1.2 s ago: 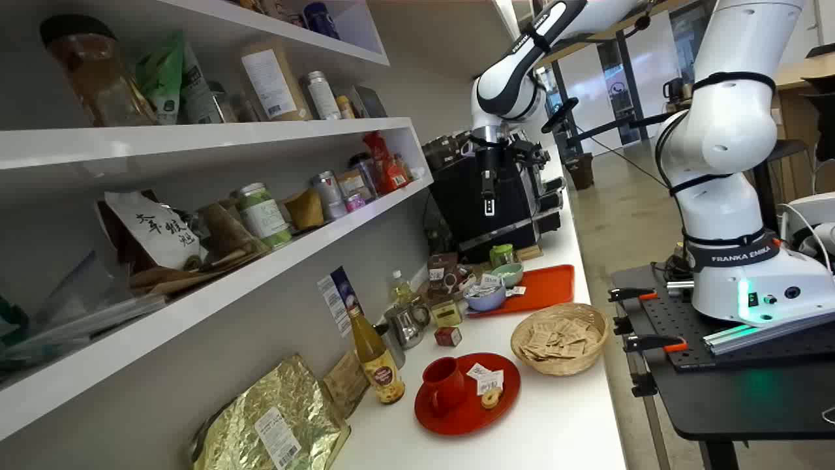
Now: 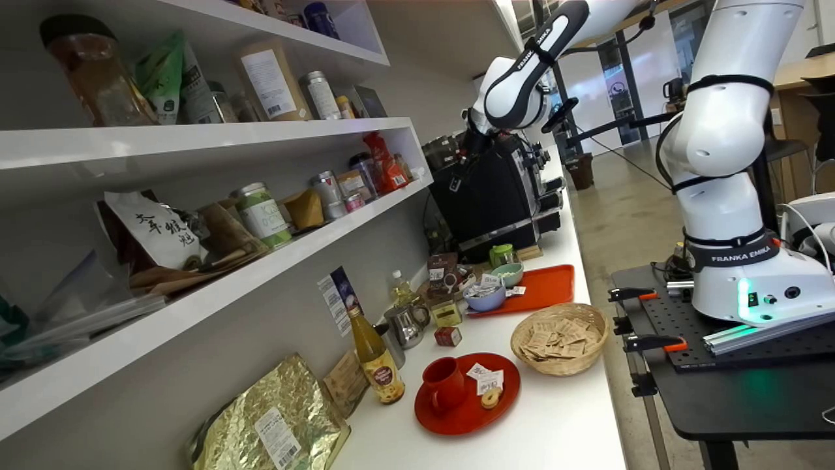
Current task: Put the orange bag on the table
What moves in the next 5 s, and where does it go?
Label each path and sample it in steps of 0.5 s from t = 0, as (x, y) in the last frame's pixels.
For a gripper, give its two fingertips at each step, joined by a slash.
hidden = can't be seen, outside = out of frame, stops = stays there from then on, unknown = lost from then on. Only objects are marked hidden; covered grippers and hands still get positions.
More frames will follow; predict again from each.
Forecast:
orange Tim Hortons bag: (386, 163) (386, 163) (386, 163) (386, 163) (386, 163) (386, 163) (386, 163) (400, 162) (414, 172) (418, 213) (398, 270)
gripper: (462, 182)/(452, 190) (433, 144)/(419, 153) (418, 136)/(404, 146) (411, 142)/(396, 152) (395, 152)/(381, 162) (393, 158)/(383, 165) (388, 165)/(386, 166) (392, 164)/(392, 164) (420, 171)/(420, 171) (426, 211)/(426, 211) (408, 271)/(408, 271)

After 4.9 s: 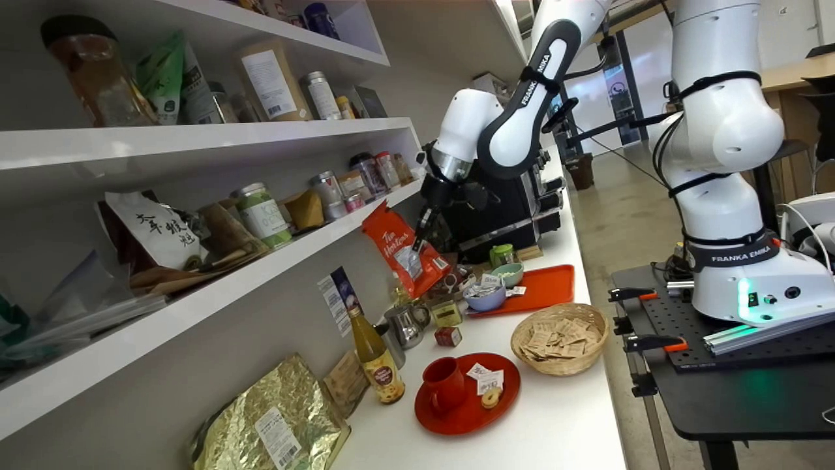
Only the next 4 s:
orange Tim Hortons bag: (406, 251) (375, 322) (339, 358) (364, 392) (389, 427) (408, 444) (419, 439) (422, 436) (424, 434)
gripper: (413, 253)/(412, 253) (388, 320)/(388, 320) (354, 355)/(354, 355) (375, 382)/(375, 382) (405, 424)/(405, 424) (430, 444)/(430, 444) (434, 444)/(439, 446) (440, 418)/(462, 423) (464, 354)/(493, 355)

